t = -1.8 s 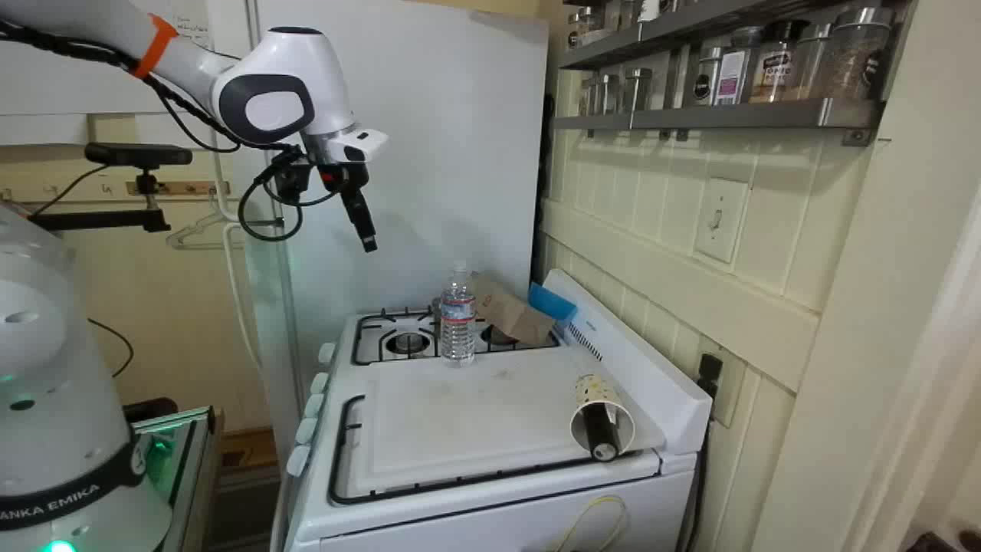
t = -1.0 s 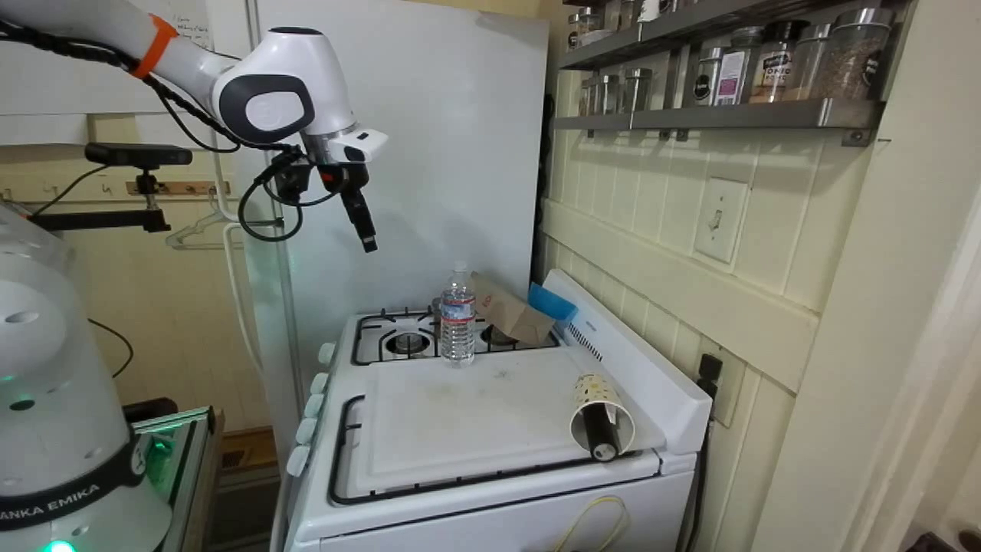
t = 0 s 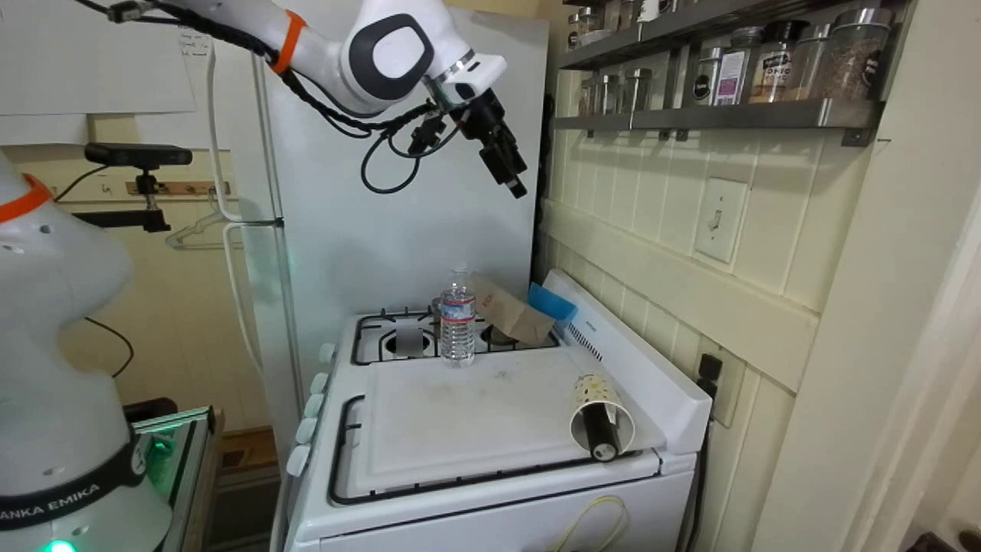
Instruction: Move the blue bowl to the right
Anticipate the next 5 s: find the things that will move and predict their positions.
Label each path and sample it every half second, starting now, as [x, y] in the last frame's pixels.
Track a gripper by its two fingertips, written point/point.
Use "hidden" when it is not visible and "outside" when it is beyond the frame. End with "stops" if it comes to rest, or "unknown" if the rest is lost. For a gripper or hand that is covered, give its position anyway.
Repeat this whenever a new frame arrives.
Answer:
blue plastic bowl: [550, 307] [550, 307] [550, 307] [550, 307] [550, 307] [550, 307] [550, 307] [550, 305] [550, 286] [552, 271] [557, 265]
gripper: [523, 195]/[523, 173] [544, 217]/[555, 196] [542, 221]/[556, 202] [537, 249]/[559, 238] [551, 258]/[573, 247] [532, 286]/[549, 276] [534, 299]/[547, 290] [534, 295]/[538, 293] [540, 285]/[541, 285] [543, 266]/[543, 266] [543, 270]/[544, 269]

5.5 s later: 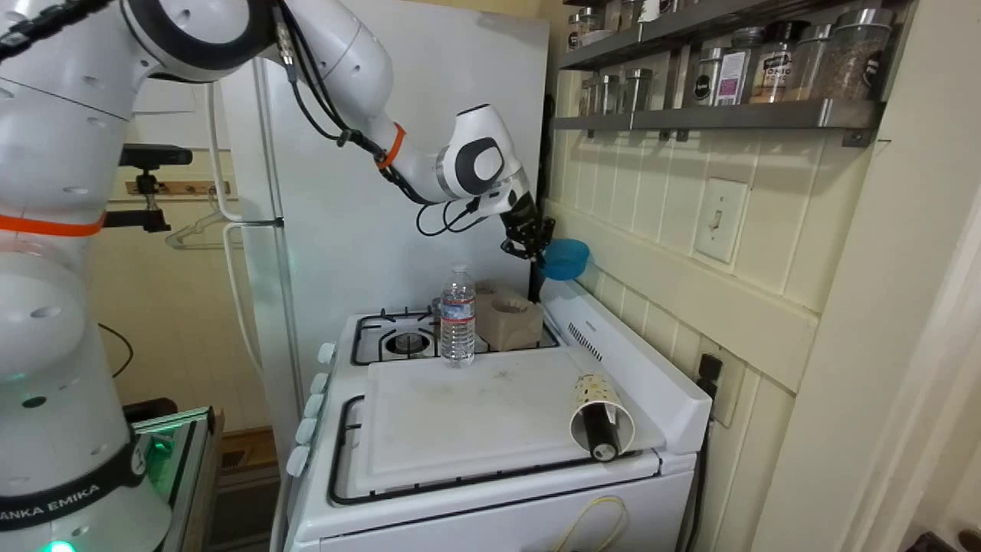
blue plastic bowl: [563, 259] [575, 252] [554, 251] [482, 300] [457, 330] [462, 348] [474, 373] [485, 391] [511, 373] [513, 377] [507, 389]
gripper: [542, 267]/[543, 266] [545, 270]/[546, 269] [534, 257]/[536, 256] [434, 310]/[435, 309] [424, 320]/[426, 320] [424, 346]/[426, 346] [438, 364]/[440, 364] [447, 389]/[449, 388] [482, 378]/[484, 377] [486, 384]/[488, 383] [474, 403]/[479, 399]

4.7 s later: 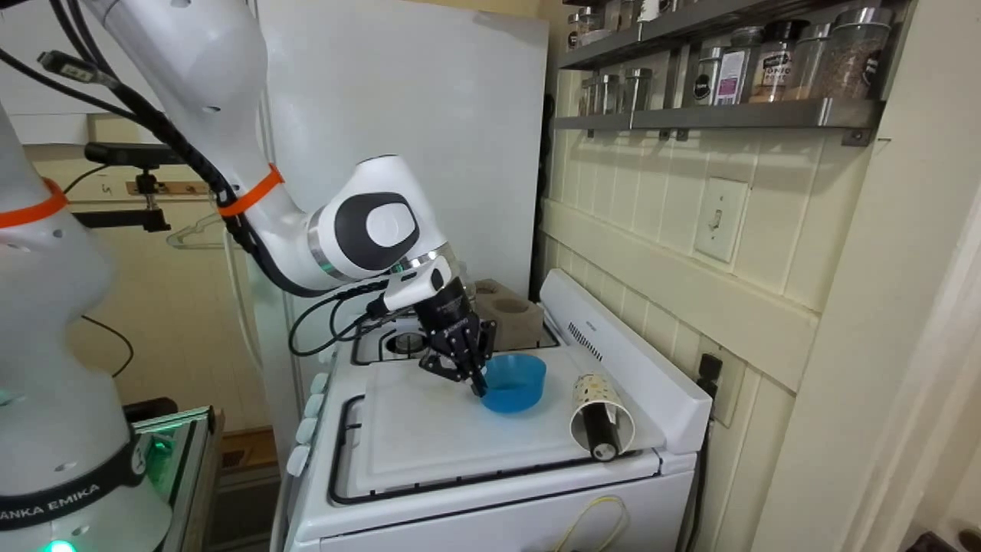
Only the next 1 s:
gripper: [481, 393]/[483, 392] [467, 407]/[484, 395] [455, 360]/[496, 328]

